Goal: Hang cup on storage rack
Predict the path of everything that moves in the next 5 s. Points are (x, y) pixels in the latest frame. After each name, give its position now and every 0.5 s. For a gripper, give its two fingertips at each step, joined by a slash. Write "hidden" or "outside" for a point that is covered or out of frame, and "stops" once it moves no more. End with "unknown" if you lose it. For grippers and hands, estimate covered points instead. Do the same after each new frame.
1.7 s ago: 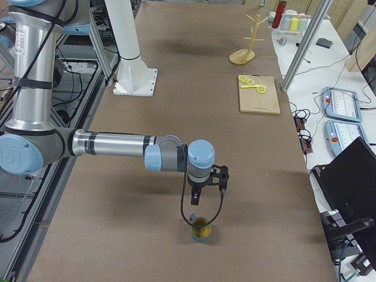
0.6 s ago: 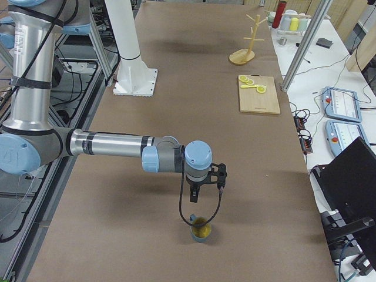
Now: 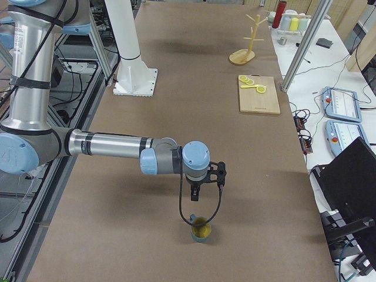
robot's right gripper: (197, 175)/(196, 196) (197, 173)/(196, 194) (197, 173)/(196, 193) (195, 173)/(195, 193) (191, 180)/(190, 201) (202, 195)/(200, 216) (201, 210)/(199, 232) (198, 218)/(195, 241) (201, 225)/(199, 248) (202, 230)/(200, 249) (201, 233)/(199, 248)

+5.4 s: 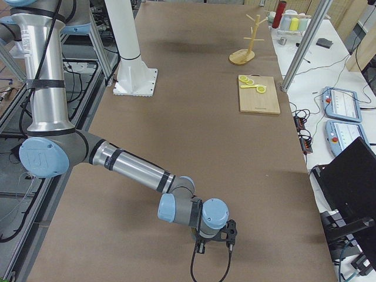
blue mug with yellow interior: (200, 230) (210, 204) (220, 178) (217, 146) (209, 110) (202, 88) (197, 81) stops
robot's left gripper: outside/(205, 4) outside/(205, 4) outside/(205, 4) outside/(205, 4) outside/(206, 4) outside/(206, 4) (207, 0)/(206, 4) (208, 0)/(206, 4) (208, 0)/(206, 4) (209, 1)/(207, 4) (213, 6)/(209, 8)
robot's right gripper: (200, 236)/(199, 244) (212, 225)/(212, 226) (224, 188)/(224, 189) (218, 143)/(218, 144) (210, 105)/(210, 106) (202, 89)/(202, 89) (196, 82)/(196, 83) (196, 79)/(196, 80) (196, 79)/(196, 81) (199, 71)/(197, 81) (207, 75)/(205, 88)

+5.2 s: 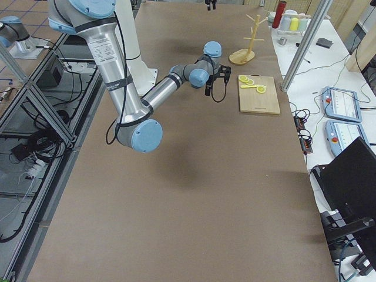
blue mug with yellow interior: (197, 79) (197, 79) (197, 79) (197, 79) (197, 79) (197, 79) (197, 79) (197, 79) (199, 77) (208, 68) (219, 57)
robot's left gripper: (214, 11)/(209, 12) (217, 26)/(210, 26) (213, 40)/(204, 41) (207, 48)/(198, 48) (201, 58)/(192, 59) (196, 69)/(187, 71) (196, 72)/(188, 75) (195, 74)/(190, 76) (195, 74)/(193, 74) (197, 68)/(195, 68) (209, 56)/(207, 56)
robot's right gripper: (210, 83)/(208, 96) (214, 102)/(213, 116) (217, 126)/(218, 141) (220, 142)/(222, 159) (218, 149)/(220, 166) (217, 152)/(219, 169) (217, 152)/(219, 170) (216, 152)/(219, 170) (216, 153)/(218, 171) (217, 154)/(219, 172) (218, 161)/(220, 179)

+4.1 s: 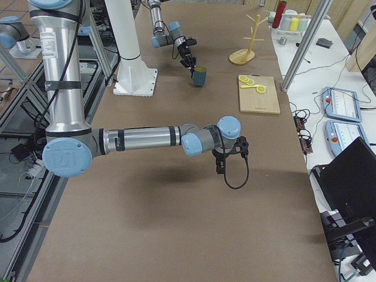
blue mug with yellow interior: (199, 76) (210, 65) (221, 54) (231, 44) (239, 40) (248, 35) (256, 31) (257, 30) stops
robot's left gripper: (195, 73)/(193, 74) (199, 66)/(197, 66) (211, 54)/(210, 53) (224, 45)/(224, 43) (233, 39)/(233, 37) (241, 35)/(243, 33) (249, 30)/(251, 27) (252, 27)/(254, 24) stops
robot's right gripper: (216, 153)/(218, 171) (218, 155)/(220, 173) (218, 161)/(220, 180) stops

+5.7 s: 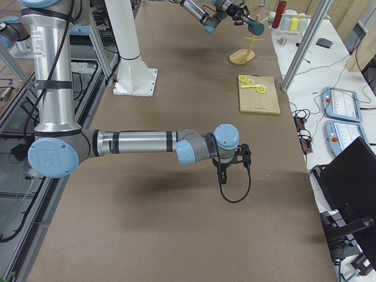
robot's left gripper: (250, 26)/(252, 23) (249, 26)/(251, 23) (248, 27)/(252, 21) (246, 26)/(252, 17) (237, 23)/(244, 12) (235, 15)/(240, 5) (232, 6)/(234, 3) outside outside outside outside

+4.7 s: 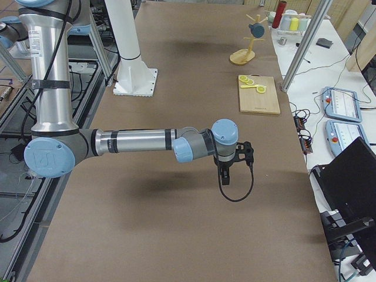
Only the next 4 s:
robot's left gripper: outside outside/(226, 0) outside/(223, 2) outside/(221, 2) outside/(217, 2) outside/(213, 3) stops
robot's right gripper: (222, 162)/(225, 181) (222, 164)/(224, 183) (219, 166)/(221, 186) (216, 169)/(218, 188) (216, 170)/(217, 189) (215, 170)/(217, 190) (216, 170)/(217, 190) (215, 170)/(217, 190) (215, 173)/(216, 193)

